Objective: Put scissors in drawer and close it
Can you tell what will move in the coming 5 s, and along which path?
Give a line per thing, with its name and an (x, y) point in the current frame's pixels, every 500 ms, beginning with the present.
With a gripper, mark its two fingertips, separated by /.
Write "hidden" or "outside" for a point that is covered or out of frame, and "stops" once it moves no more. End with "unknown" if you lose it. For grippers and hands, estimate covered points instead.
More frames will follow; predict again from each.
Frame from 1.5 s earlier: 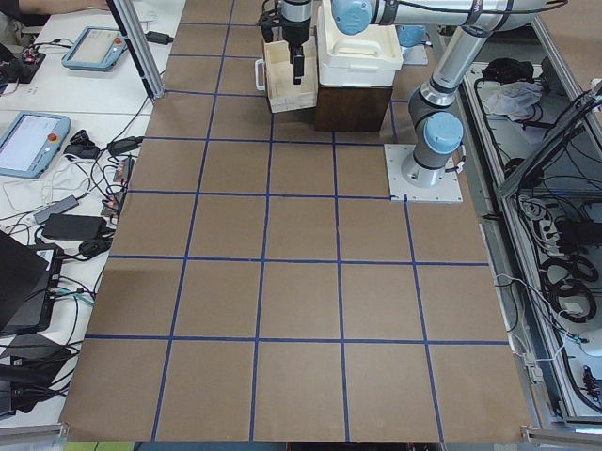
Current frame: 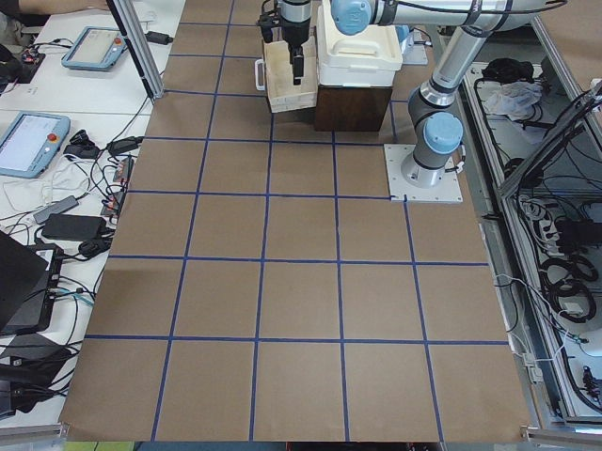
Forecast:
robot's right gripper: outside outside (254, 5)/(271, 4) (256, 12)/(272, 11) (257, 15)/(272, 13) (259, 16)/(272, 14) (260, 16)/(272, 15) (262, 16)/(269, 15) (263, 16)/(269, 15) (261, 8)/(268, 7) outside

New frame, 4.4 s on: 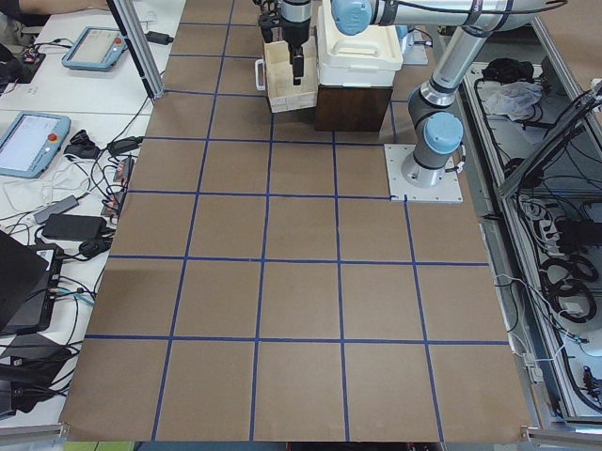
orange-handled scissors: hidden hidden hidden hidden hidden (281, 59) (283, 62) (285, 65) (288, 68) (291, 70) (292, 74)
robot's right gripper: (261, 11)/(268, 10) (262, 1)/(269, 0) (260, 1)/(268, 1) (269, 18)/(277, 18) (274, 38)/(283, 39) (278, 56)/(286, 57) (283, 62)/(291, 63) (285, 65)/(293, 66) (287, 68)/(295, 68) (289, 69)/(297, 70) (292, 73)/(300, 73)

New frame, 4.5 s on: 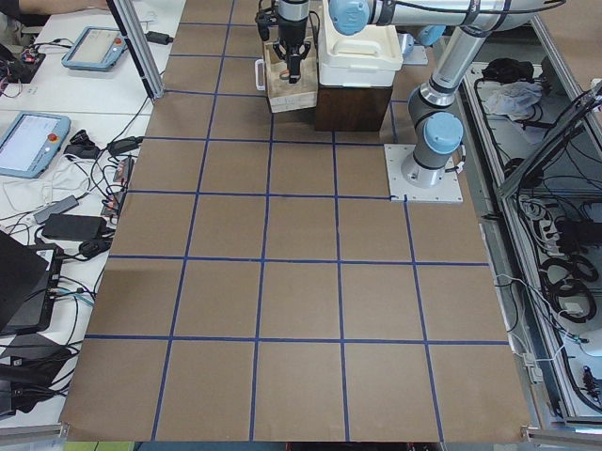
robot's left gripper: (292, 84)/(289, 65) (295, 86)/(291, 66) (296, 88)/(292, 68) (292, 87)/(288, 67) (272, 76)/(269, 57) (263, 74)/(262, 55) (246, 73)/(248, 54) (232, 80)/(234, 63) (231, 88)/(231, 71) (239, 92)/(235, 76) (249, 94)/(245, 80)
robot's right gripper: (289, 70)/(297, 70) (292, 73)/(301, 73) (291, 73)/(302, 73) (280, 62)/(292, 63) (265, 36)/(277, 37) (265, 2)/(277, 1) outside outside outside stops

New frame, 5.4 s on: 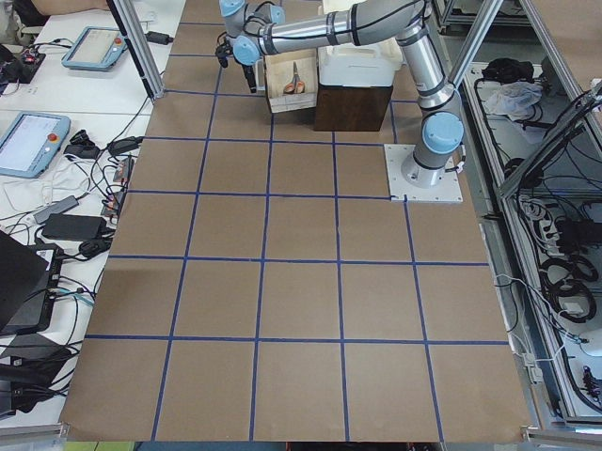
orange-handled scissors: (294, 82) (297, 79) (297, 80) (296, 81) (296, 81) (298, 79) (300, 80) (302, 79) (304, 79) stops
wooden drawer with white handle: (290, 74) (293, 72) (292, 72) (291, 73) (291, 74) (294, 71) (295, 72) (298, 72) (301, 71) stops
robot's left gripper: (254, 93)/(249, 79) (260, 93)/(255, 79) (261, 92)/(257, 78) (256, 90)/(253, 75) (256, 90)/(253, 76) (259, 87)/(256, 73) (259, 84)/(257, 69) (256, 86)/(255, 70) (261, 84)/(259, 68) (266, 80)/(264, 65) (271, 78)/(269, 63)

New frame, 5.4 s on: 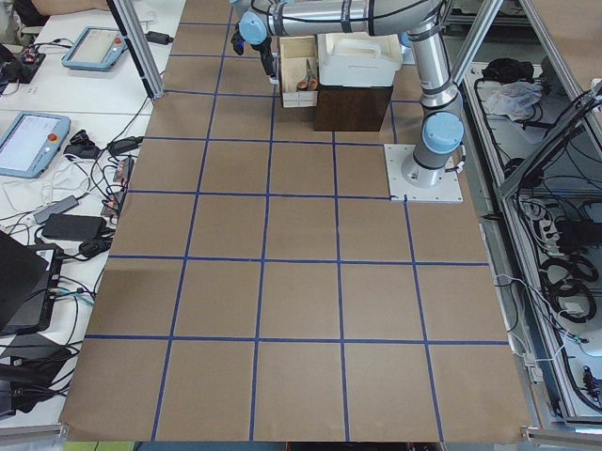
wooden drawer with white handle: (305, 70) (309, 70) (314, 70) (319, 69) (323, 69) (324, 69) (326, 69) (330, 69) (335, 69) stops
robot's left gripper: (274, 79)/(272, 64) (280, 77)/(278, 63) (284, 74)/(281, 60) (292, 75)/(288, 61) (296, 73)/(292, 59) (283, 74)/(279, 60) (284, 79)/(281, 65) (292, 80)/(288, 68) (299, 82)/(295, 69) (302, 81)/(298, 69) (304, 80)/(300, 68)

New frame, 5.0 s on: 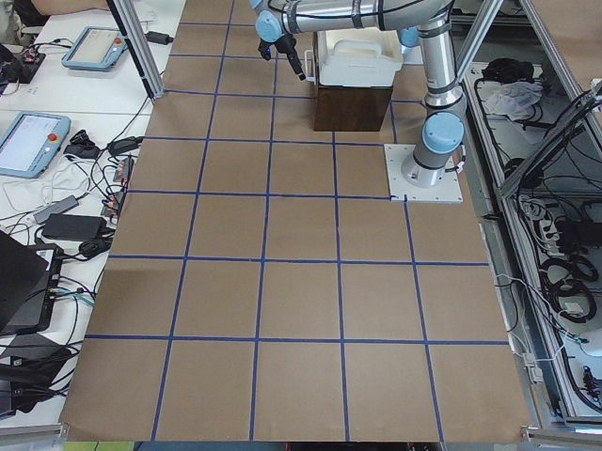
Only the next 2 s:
robot's left gripper: (304, 80)/(300, 68) (297, 80)/(293, 67) (266, 74)/(262, 58) (249, 76)/(246, 57) (254, 82)/(253, 62)

